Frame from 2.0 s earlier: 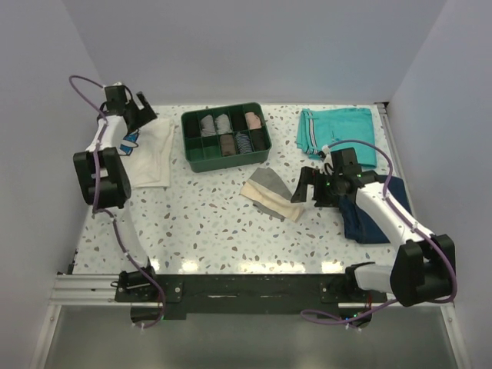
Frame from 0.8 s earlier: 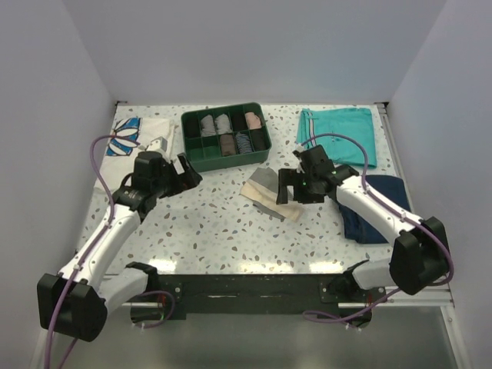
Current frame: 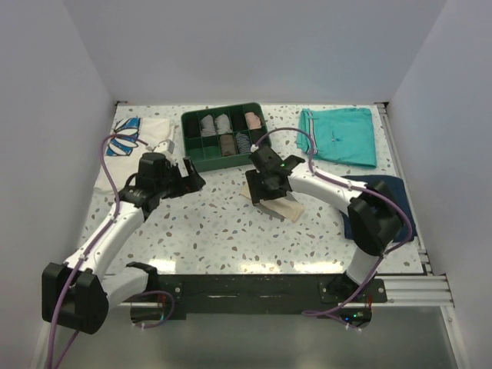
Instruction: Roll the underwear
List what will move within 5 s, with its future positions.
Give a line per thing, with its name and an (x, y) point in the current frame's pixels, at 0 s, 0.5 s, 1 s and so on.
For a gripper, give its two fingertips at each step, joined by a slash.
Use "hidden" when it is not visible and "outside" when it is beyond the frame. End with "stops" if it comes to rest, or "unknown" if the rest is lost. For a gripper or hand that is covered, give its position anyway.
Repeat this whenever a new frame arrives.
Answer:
grey underwear with cream waistband: (271, 194) (271, 194) (271, 194) (271, 194) (269, 193) (273, 192) (247, 220) (238, 238) (260, 231) (263, 227) (263, 226)
robot's left gripper: (182, 188)/(204, 182) (179, 192)/(202, 186) (184, 194)/(206, 189) (185, 194)/(207, 189) (185, 196)/(207, 191) (190, 195)/(211, 191) (181, 191)/(203, 186) (168, 185)/(193, 180) (181, 191)/(203, 188) (243, 222)/(263, 236) (263, 232)/(279, 247)
robot's right gripper: (255, 201)/(271, 198) (256, 199)/(273, 195) (292, 203)/(309, 207) (293, 210)/(305, 214) (296, 211)/(296, 211) (282, 179)/(282, 179) (239, 193)/(239, 193) (245, 202)/(245, 202) (270, 184)/(270, 184) (276, 178)/(276, 178) (280, 180)/(280, 180)

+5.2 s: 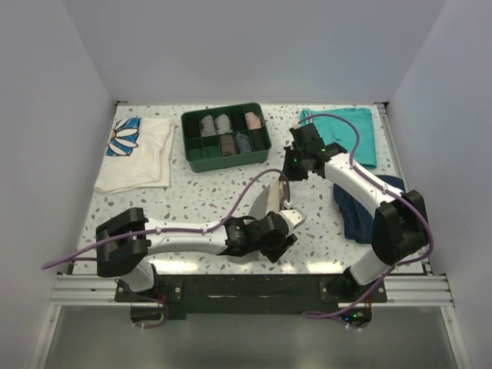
grey underwear with cream waistband: (263, 225) (263, 225) (264, 224) (263, 224) (256, 229) (244, 233) stops
robot's left gripper: (272, 238)/(283, 251) (274, 250)/(283, 263) (280, 252)/(283, 255) (270, 246)/(270, 246) (231, 211)/(231, 211) (203, 209)/(203, 209) (205, 208)/(205, 208) (204, 178)/(204, 178) (207, 170)/(213, 170) (198, 162)/(217, 161) (202, 205)/(219, 204)
robot's right gripper: (281, 179)/(281, 179) (282, 179)/(282, 179) (284, 181)/(284, 181) (286, 184)/(286, 184) (289, 201)/(289, 201) (286, 215)/(286, 215) (280, 209)/(280, 209) (284, 190)/(284, 190) (282, 177)/(287, 179) (284, 171)/(292, 174) (276, 208)/(276, 208)

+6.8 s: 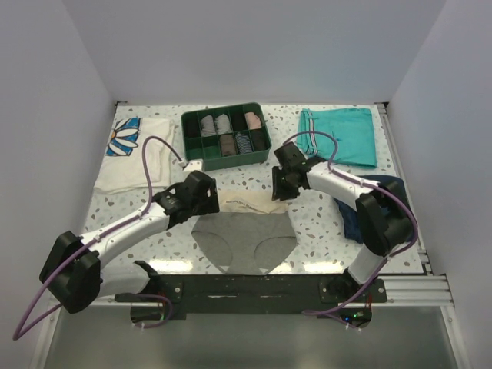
robot's left gripper: (195, 206)/(216, 204) (194, 206)/(215, 204) (192, 209)/(213, 207) (191, 209)/(212, 206) (189, 208)/(210, 205) (189, 208)/(210, 206) stops
robot's right gripper: (273, 199)/(280, 199) (272, 198)/(278, 198) (274, 202)/(279, 202) (275, 197)/(275, 197) (272, 188)/(280, 188) (266, 200)/(275, 200) (272, 203)/(274, 203) (274, 197)/(274, 197) (270, 192)/(282, 191) (267, 201)/(279, 201) (274, 201)/(274, 201)

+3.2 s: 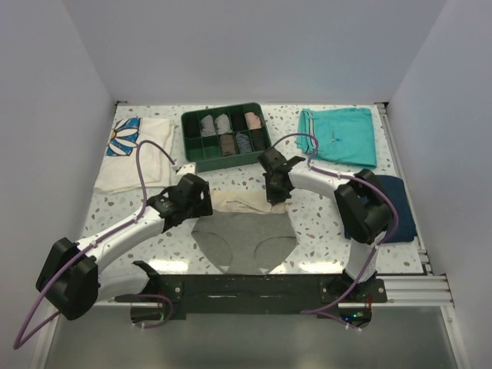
robot's left gripper: (187, 209)/(209, 206) (187, 209)/(208, 206) (186, 208)/(208, 205) (186, 210)/(207, 207) (185, 209)/(207, 207) (186, 209)/(207, 206) (194, 198)/(214, 197) (219, 187)/(224, 187) (220, 187)/(223, 187) (212, 182)/(215, 182) (222, 174)/(227, 174)
robot's right gripper: (273, 203)/(273, 203) (275, 192)/(275, 192) (267, 195)/(282, 195) (270, 202)/(278, 201) (277, 199)/(277, 199) (283, 186)/(286, 186) (284, 184)/(299, 185) (282, 205)/(282, 205) (282, 200)/(283, 200) (288, 197)/(292, 197) (284, 195)/(289, 195)

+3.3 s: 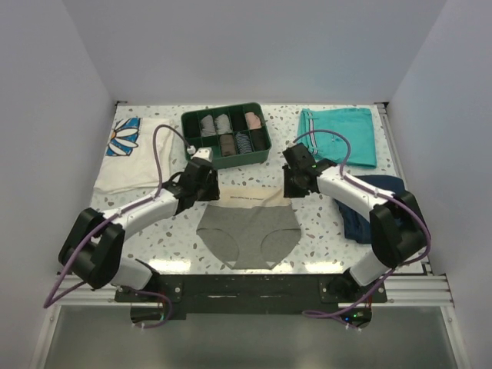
robot's left gripper: (208, 191)/(219, 191) (222, 187)/(225, 187) (216, 184)/(219, 184) (215, 177)/(220, 176) (225, 189)/(228, 189) (226, 191)/(227, 191) (219, 188)/(220, 187) (213, 184)/(222, 183) (216, 197)/(223, 196) (211, 205)/(214, 205) (205, 203)/(214, 202)
robot's right gripper: (285, 196)/(289, 196) (280, 205)/(281, 205) (288, 198)/(289, 198) (285, 197)/(290, 197) (282, 192)/(288, 192) (287, 188)/(292, 188) (290, 191)/(295, 191) (284, 186)/(294, 186) (286, 206)/(288, 206) (294, 212)/(295, 212) (287, 207)/(295, 207)

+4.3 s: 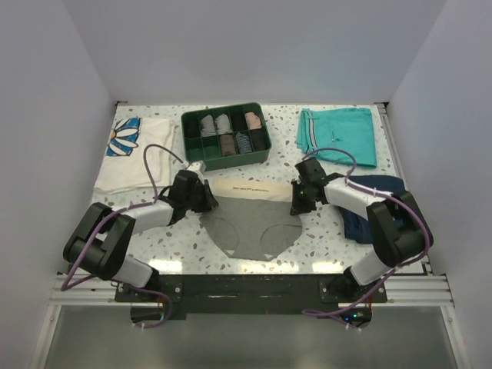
robot's left gripper: (214, 204)/(217, 203) (205, 207)/(211, 206) (214, 184)/(223, 182) (225, 191)/(229, 191) (220, 184)/(225, 183) (214, 183)/(224, 182) (213, 192)/(225, 191) (214, 214)/(225, 214) (202, 219)/(213, 217) (194, 210)/(218, 206) (218, 190)/(241, 189)
robot's right gripper: (292, 212)/(293, 213) (292, 211)/(298, 211) (281, 189)/(285, 189) (279, 194)/(281, 195) (275, 187)/(281, 187) (268, 186)/(280, 186) (271, 198)/(281, 197) (263, 219)/(270, 219) (260, 226)/(267, 225) (263, 215)/(285, 212) (296, 203)/(321, 206)

